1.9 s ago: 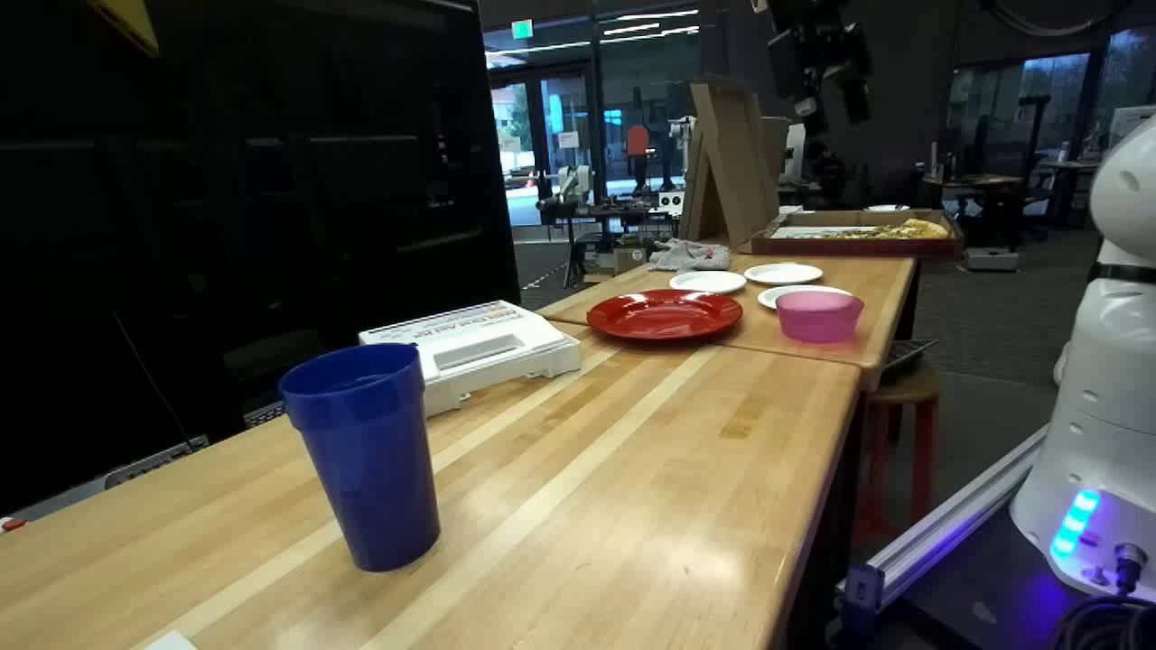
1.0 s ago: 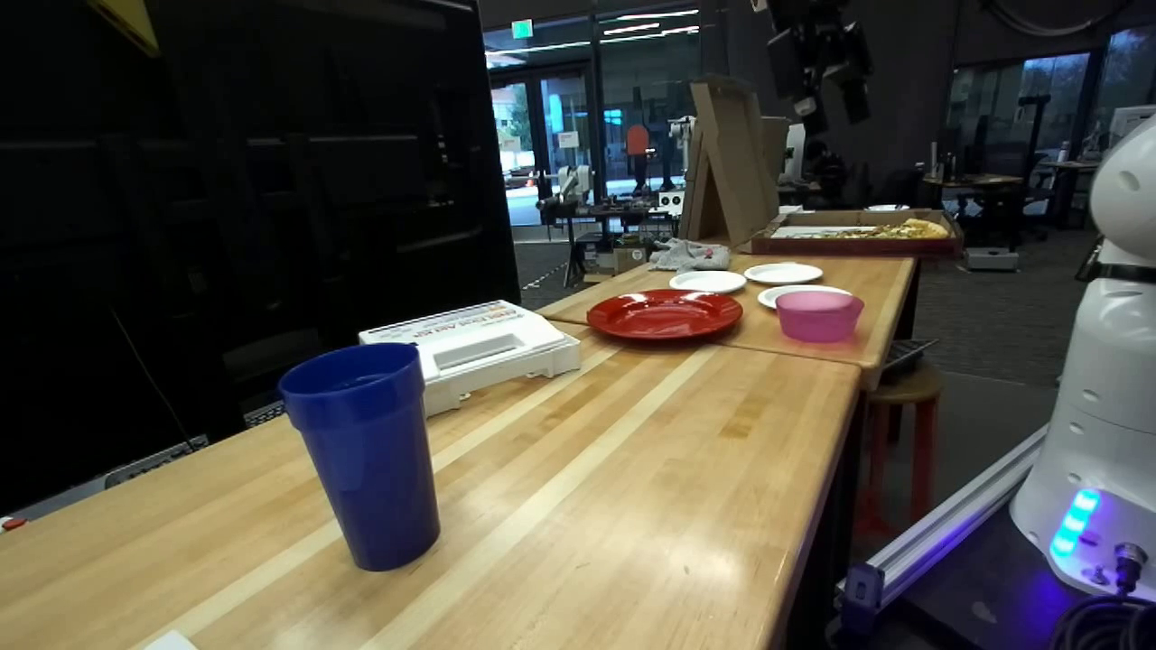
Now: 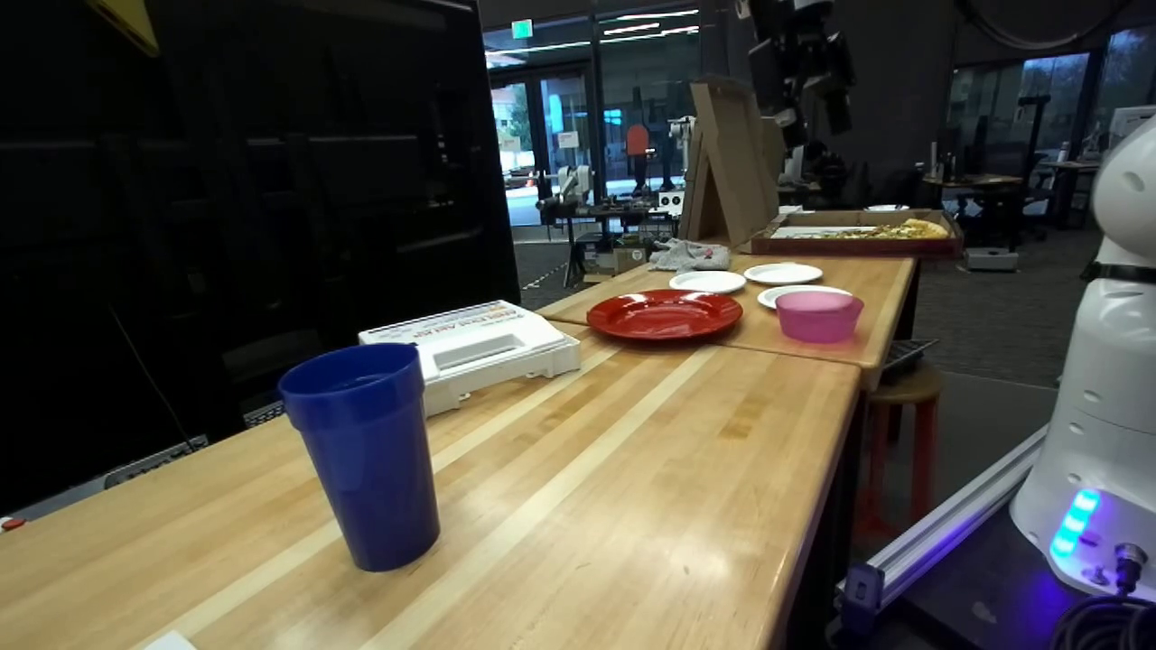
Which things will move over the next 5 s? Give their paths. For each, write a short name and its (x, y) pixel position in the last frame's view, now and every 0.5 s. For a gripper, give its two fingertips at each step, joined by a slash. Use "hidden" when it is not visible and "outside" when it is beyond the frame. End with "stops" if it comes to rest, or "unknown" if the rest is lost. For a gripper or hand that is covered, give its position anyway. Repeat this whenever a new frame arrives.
gripper: (842, 136)/(801, 149) (777, 191)/(718, 203) (741, 224)/(672, 234) (765, 240)/(695, 246) (805, 245)/(735, 250) (826, 265)/(757, 270) (826, 265)/(757, 270) (832, 265)/(763, 269) (840, 256)/(778, 249) (852, 241)/(796, 226) (861, 249)/(811, 230)

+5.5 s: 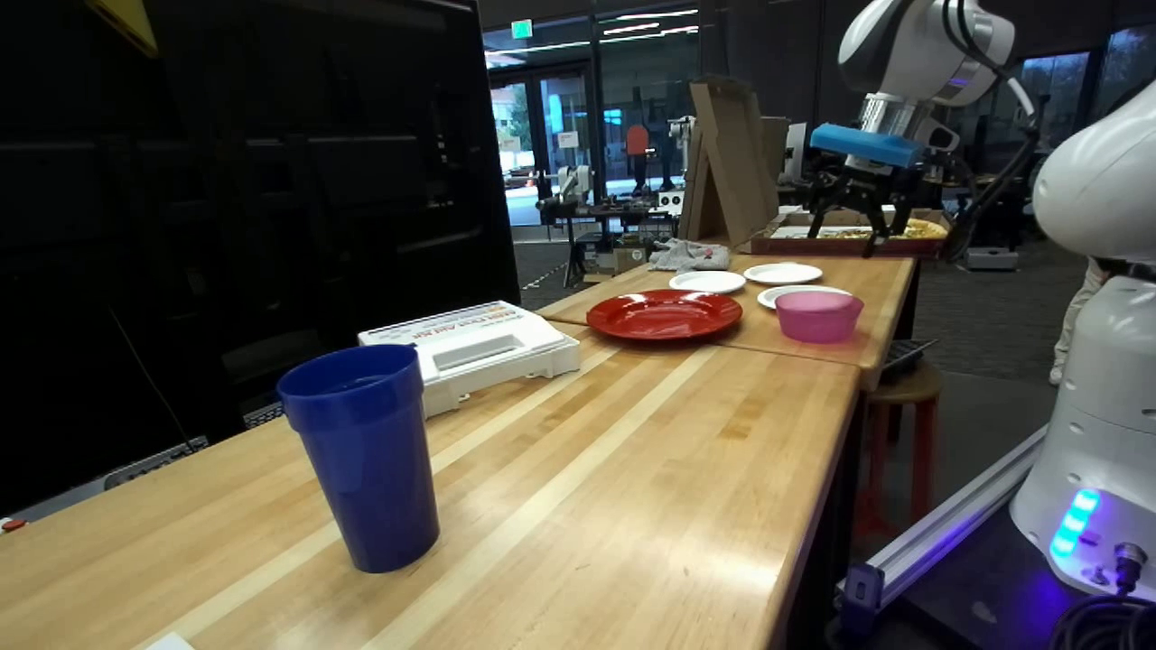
gripper: (863, 259)/(813, 241) (863, 259)/(813, 240) (864, 260)/(813, 242) (880, 274)/(829, 254) (873, 292)/(826, 266) (866, 295)/(821, 267) (868, 301)/(824, 274) (863, 296)/(820, 267) stops

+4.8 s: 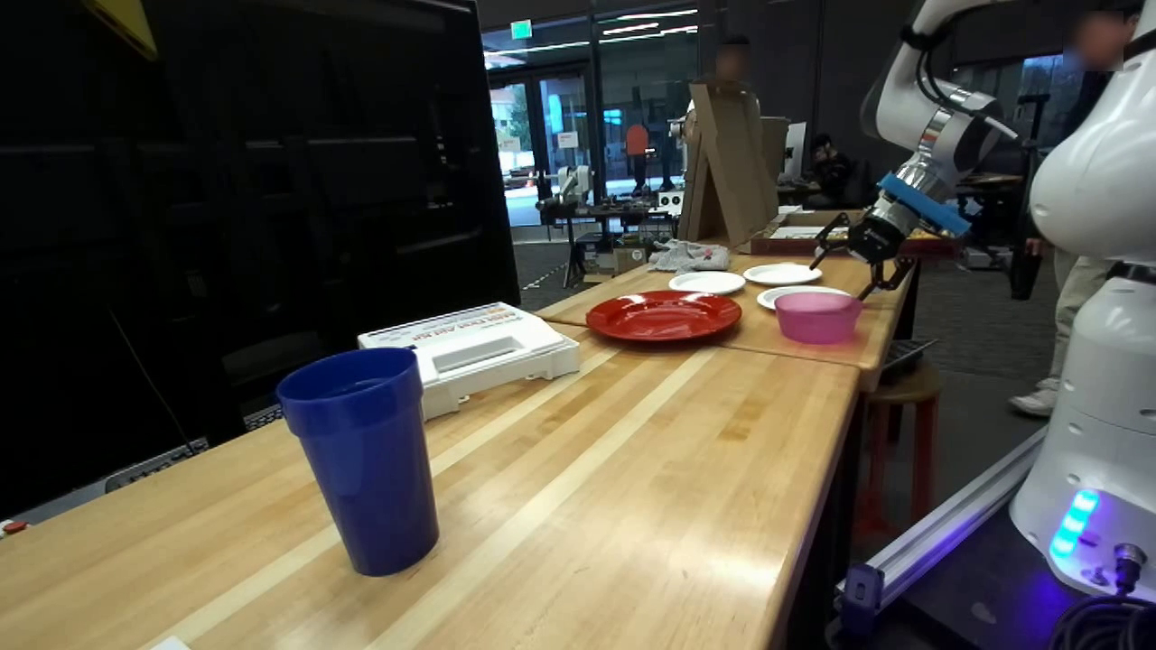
small white plate: (806, 298) (806, 298) (799, 297) (787, 293) (788, 294) (789, 293) (788, 289) (779, 282) (769, 274) (738, 243) (709, 234)
gripper: (855, 301)/(813, 272) (856, 301)/(815, 270) (848, 301)/(815, 277) (833, 296)/(825, 290) (832, 292)/(831, 291) (833, 289)/(832, 288) (830, 273)/(830, 273) (826, 254)/(825, 254) (802, 244)/(802, 243) (765, 213)/(764, 212) (737, 201)/(736, 200)

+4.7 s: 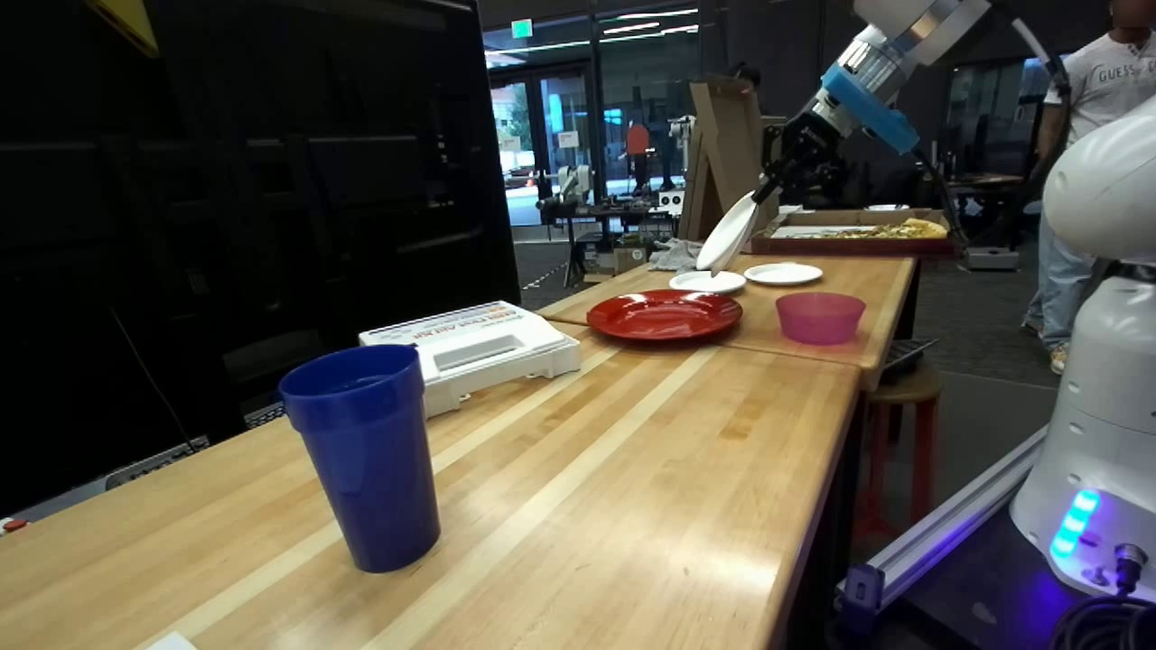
small white plate: (728, 233) (699, 235) (670, 237) (662, 243) (653, 249) (645, 256) (648, 277) (652, 298) (655, 305) (658, 312) (661, 318)
gripper: (755, 204)/(754, 204) (726, 203)/(725, 202) (700, 203)/(699, 202) (700, 200)/(700, 199) (691, 207)/(691, 206) (679, 223)/(678, 222) (678, 247)/(678, 246) (688, 274)/(673, 256) (715, 286)/(680, 250) (748, 284)/(704, 255) (770, 267)/(721, 247)

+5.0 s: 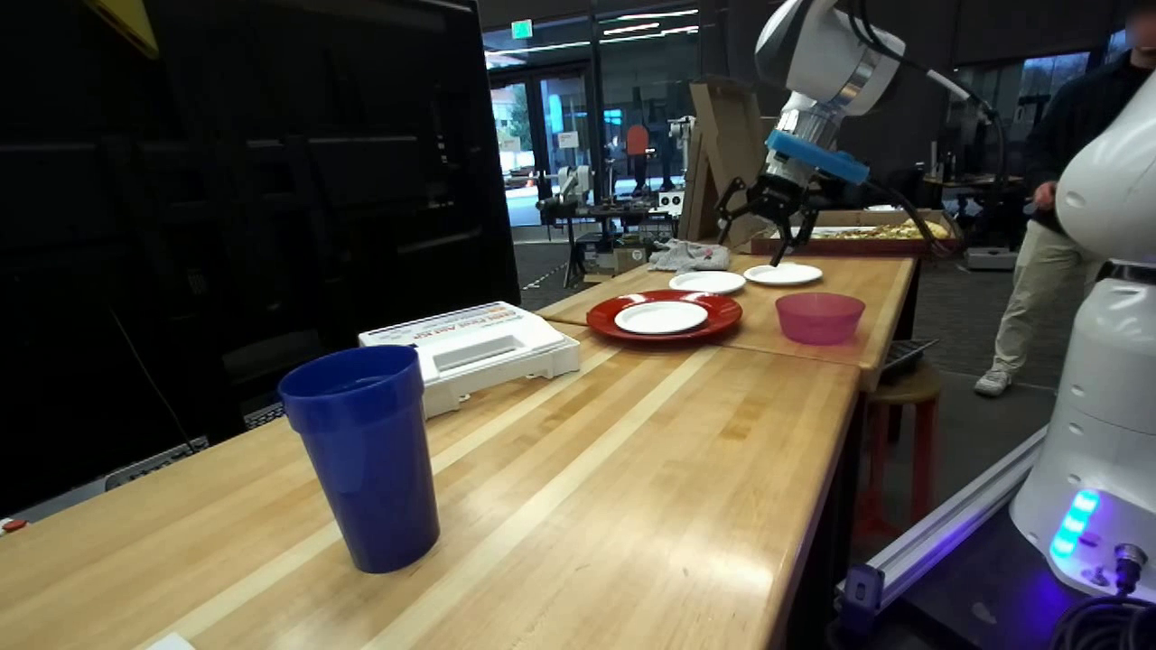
gripper: (770, 267)/(721, 247) (812, 273)/(758, 263) (834, 271)/(777, 263) (834, 272)/(777, 265) (834, 271)/(777, 268) (837, 263)/(783, 263) (864, 261)/(817, 270) (872, 261)/(835, 271) (865, 275)/(836, 285) (852, 287)/(830, 296) (842, 298)/(822, 305)

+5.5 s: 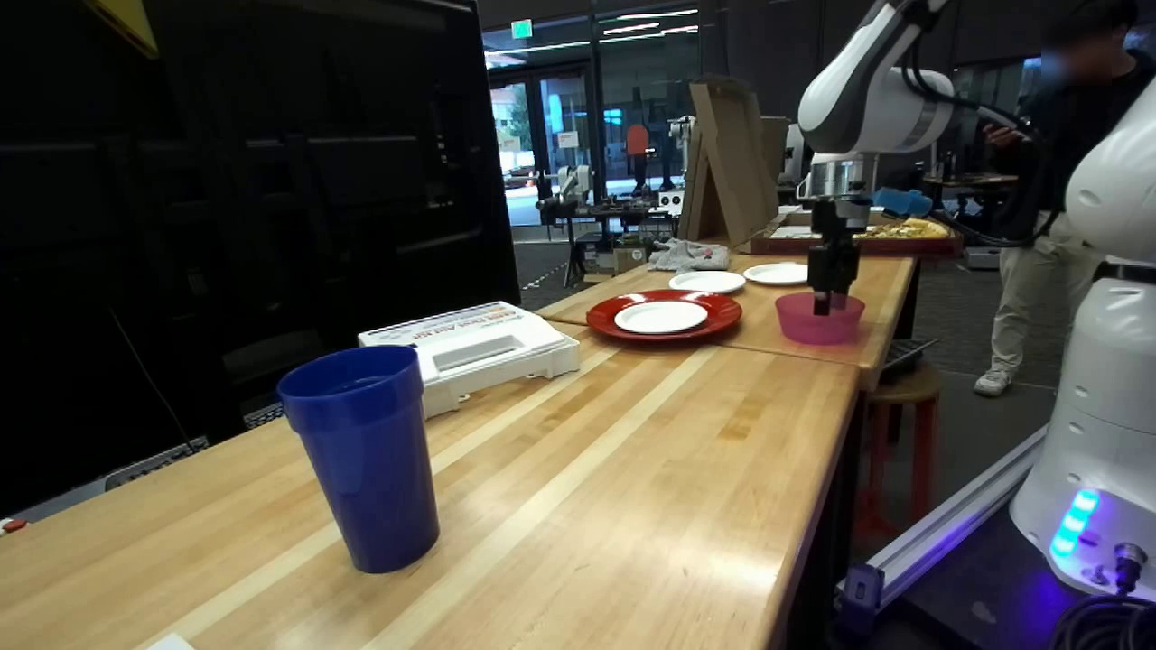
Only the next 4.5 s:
pink plastic bowl: (818, 318) (815, 315) (812, 313) (811, 305) (808, 287) (799, 271) (782, 264) (757, 259) (735, 250) (713, 249)
gripper: (839, 310)/(823, 316) (830, 314)/(825, 316) (825, 307)/(824, 307) (825, 300)/(824, 300) (823, 280)/(823, 281) (818, 263)/(817, 264) (797, 265)/(796, 265) (775, 264)/(774, 264) (753, 250)/(752, 250) (734, 251)/(733, 250)

